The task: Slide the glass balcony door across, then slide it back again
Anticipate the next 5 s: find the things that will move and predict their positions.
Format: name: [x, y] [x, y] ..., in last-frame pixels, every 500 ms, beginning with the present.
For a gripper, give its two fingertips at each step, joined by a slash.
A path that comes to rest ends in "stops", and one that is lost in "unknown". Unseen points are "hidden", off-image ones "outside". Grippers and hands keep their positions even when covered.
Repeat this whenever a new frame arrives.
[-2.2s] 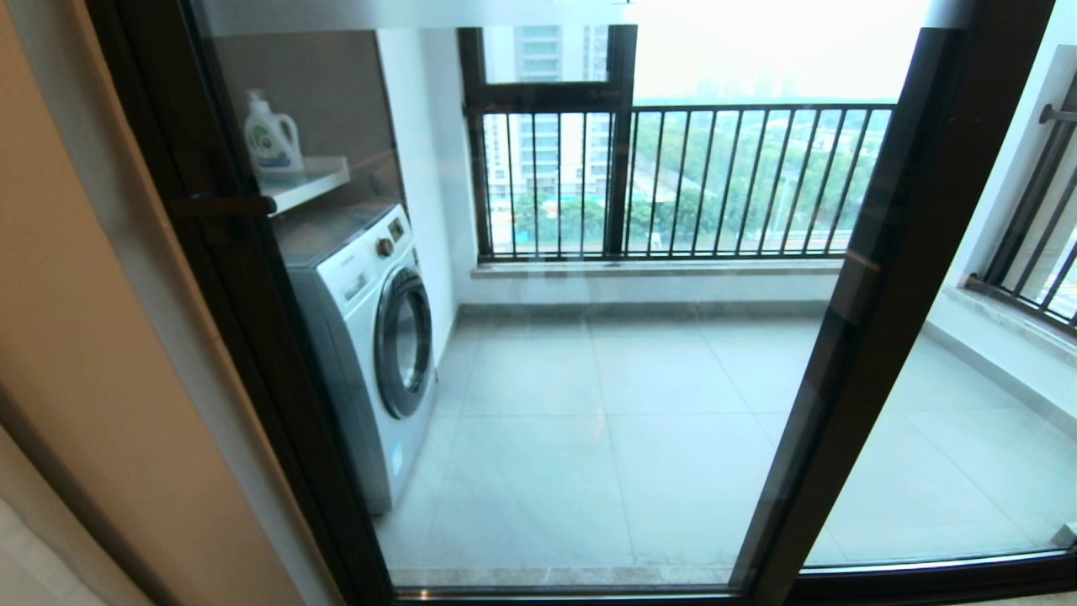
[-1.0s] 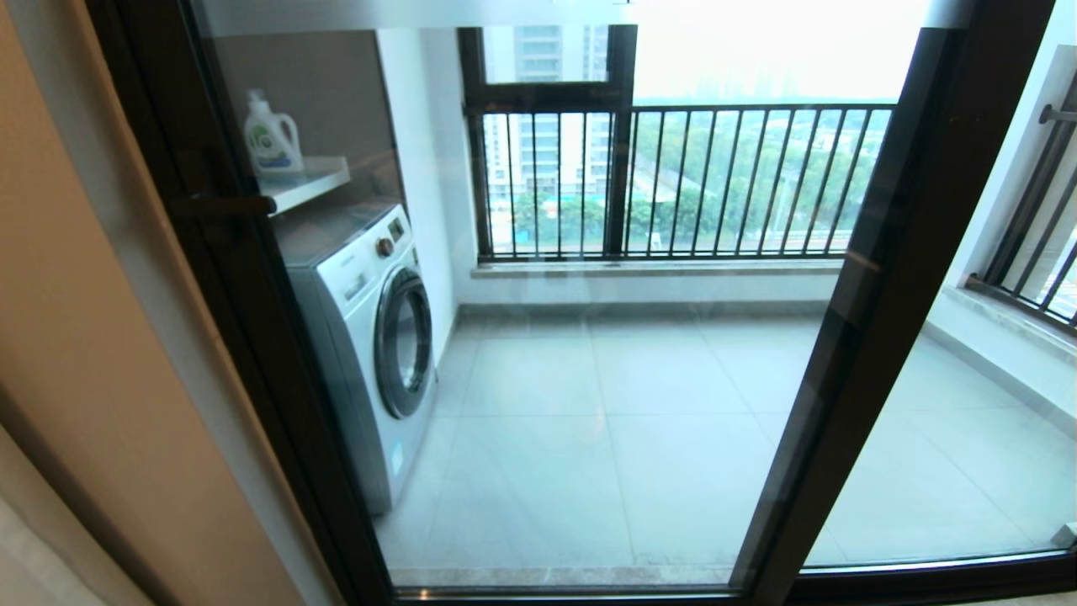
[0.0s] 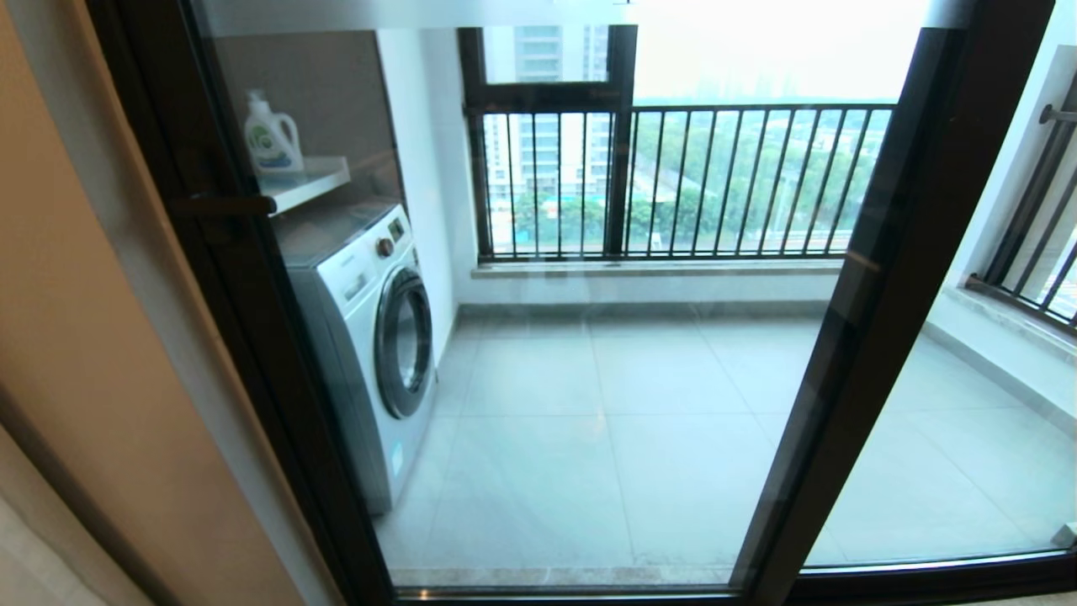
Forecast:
left gripper: outside outside outside [216, 171]/[213, 181] [230, 179]/[226, 189] [243, 188]/[239, 197] [255, 206]/[251, 214] [264, 237]/[261, 245] [273, 268]/[270, 276] [273, 269]/[270, 278] [263, 263]/[260, 271]

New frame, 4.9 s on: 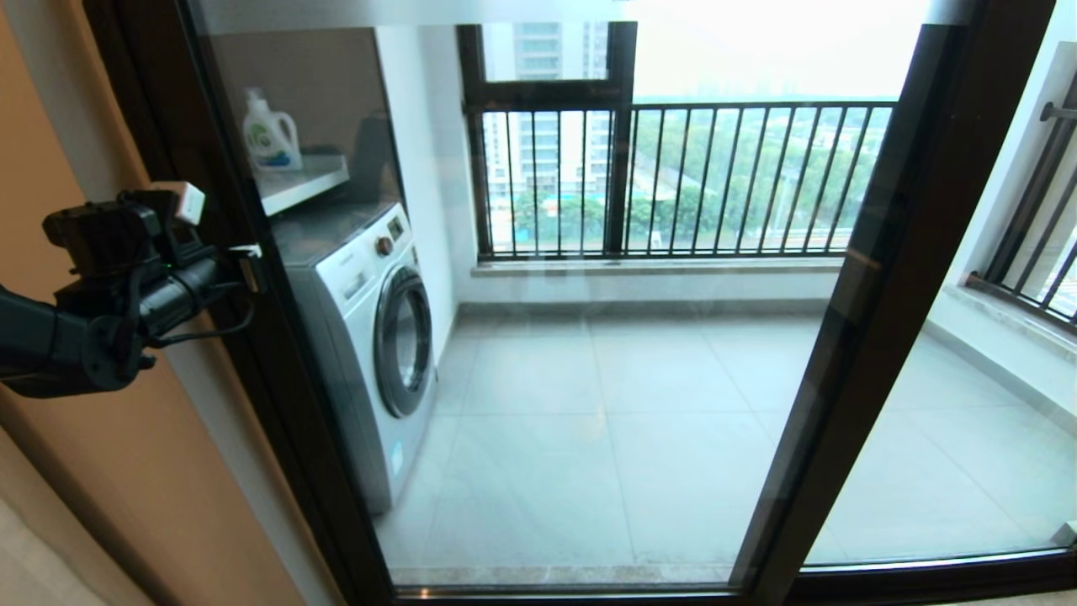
left gripper: [269, 261]/[266, 269] [252, 256]/[249, 264] [245, 244]/[242, 252] [241, 224]/[238, 232] [180, 207]/[177, 216] [162, 228]/[159, 236] [175, 232]/[171, 241] [197, 234]/[194, 242] [202, 235]/[198, 243] [207, 236]/[203, 244] [218, 234]/[215, 243]

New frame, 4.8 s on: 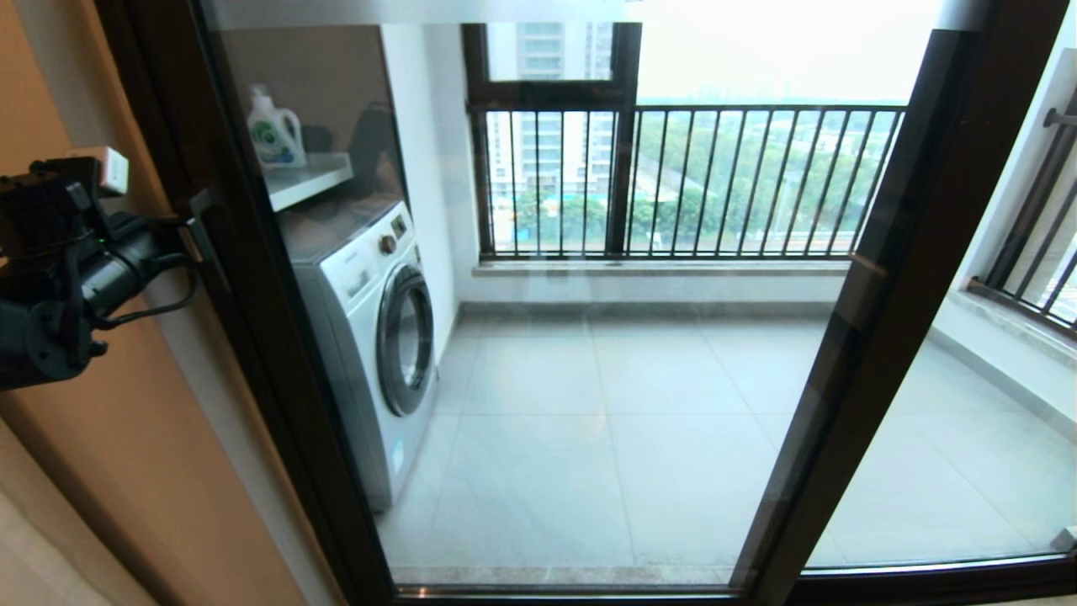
black-framed sliding glass door: [579, 278] [593, 278] [633, 280] [672, 282] [701, 284] [726, 286] [762, 291] [800, 297] [833, 303] [847, 308] [854, 310]
left gripper: [210, 236]/[207, 244] [229, 232]/[226, 241] [277, 224]/[273, 233] [320, 219]/[317, 227] [358, 215]/[355, 224] [401, 214]/[397, 223] [461, 215]/[458, 224] [488, 227]/[483, 234] [443, 227]/[437, 236] [246, 229]/[239, 239] outside

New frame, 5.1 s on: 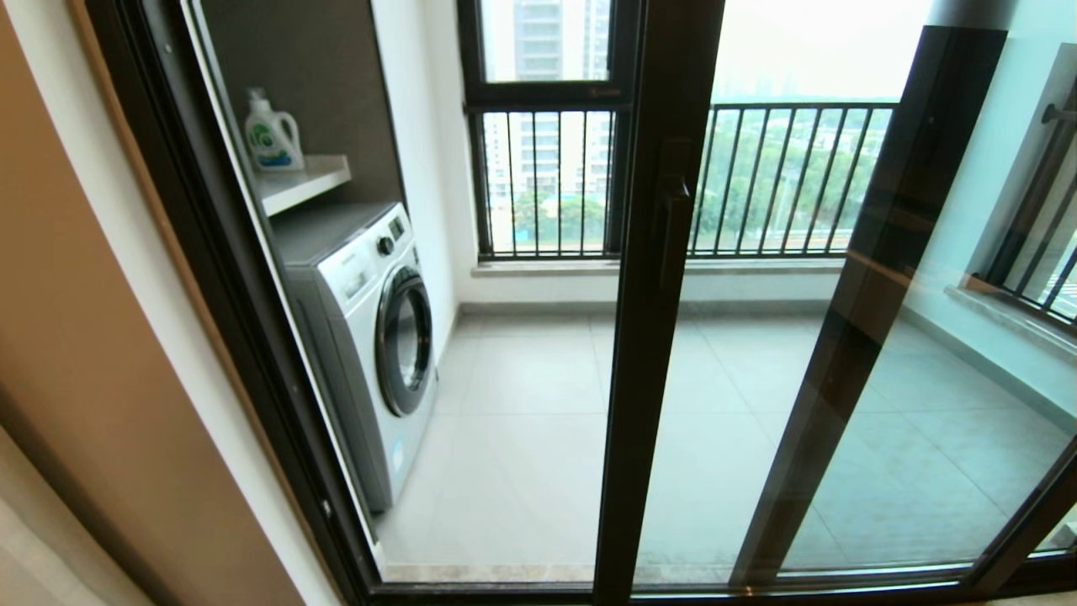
right gripper: outside outside outside outside outside outside outside [724, 212]/[728, 205] [633, 222]/[637, 215] stops

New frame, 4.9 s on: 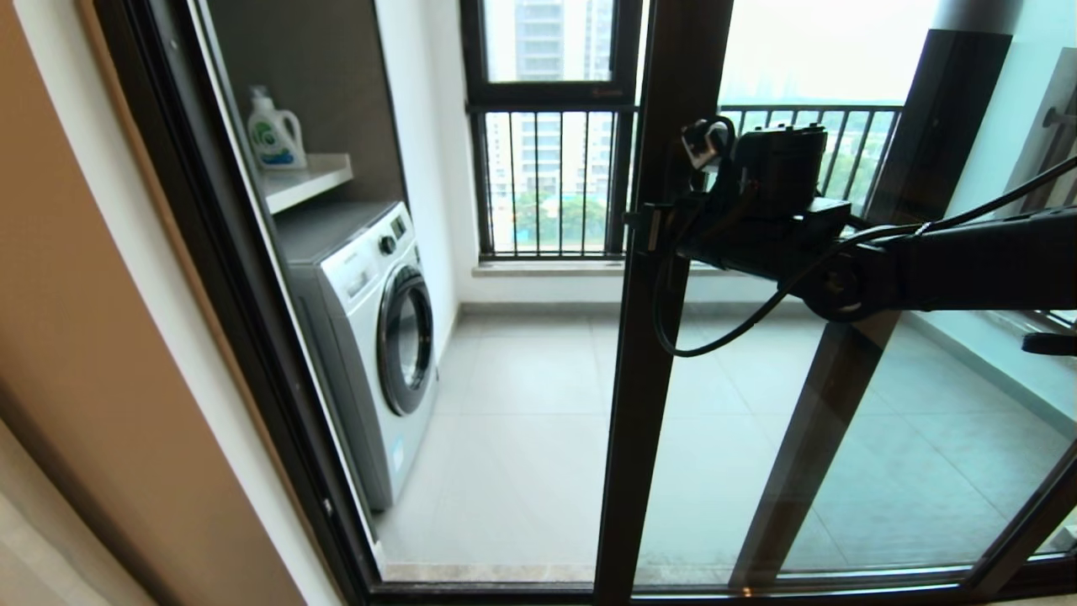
black-framed sliding glass door: [858, 310] [872, 313] [897, 321] [924, 329] [942, 336] [950, 338] [952, 338] [956, 340] [965, 343] stops
right gripper: [624, 221]/[628, 214] [658, 223]/[662, 216] [712, 221]/[716, 215] [753, 214]/[756, 209] [754, 199]/[757, 194] [782, 199]/[785, 193] [818, 197]/[821, 192] [834, 198]/[837, 193] [852, 197]/[856, 192] [843, 192]/[846, 187] [813, 186]/[816, 180]

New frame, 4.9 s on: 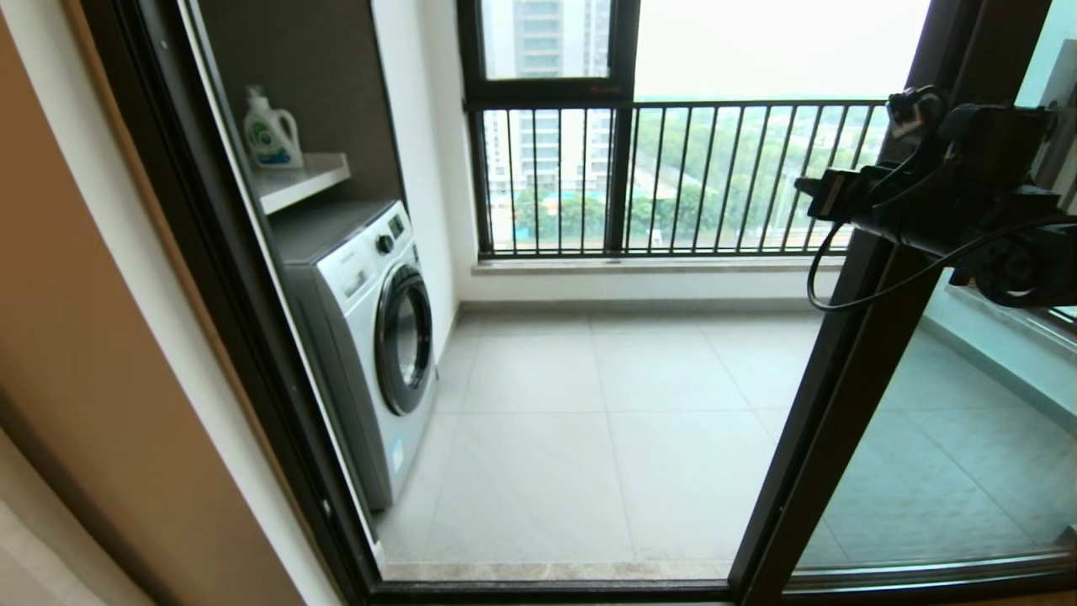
black-framed sliding glass door: [971, 345] [971, 345] [971, 345] [971, 345] [971, 345] [971, 345] [968, 344] [962, 342] [951, 338] [930, 331] [908, 324]
right gripper: [794, 185]/[798, 180] [937, 188]/[940, 182] [1060, 190]/[1064, 183] [1030, 209]/[1033, 202] [1005, 208]/[1009, 201] [974, 207]/[977, 200] [968, 207]/[971, 200] [952, 207]/[955, 200] [921, 206]/[924, 199] [871, 201]/[874, 195] [814, 199]/[817, 192]

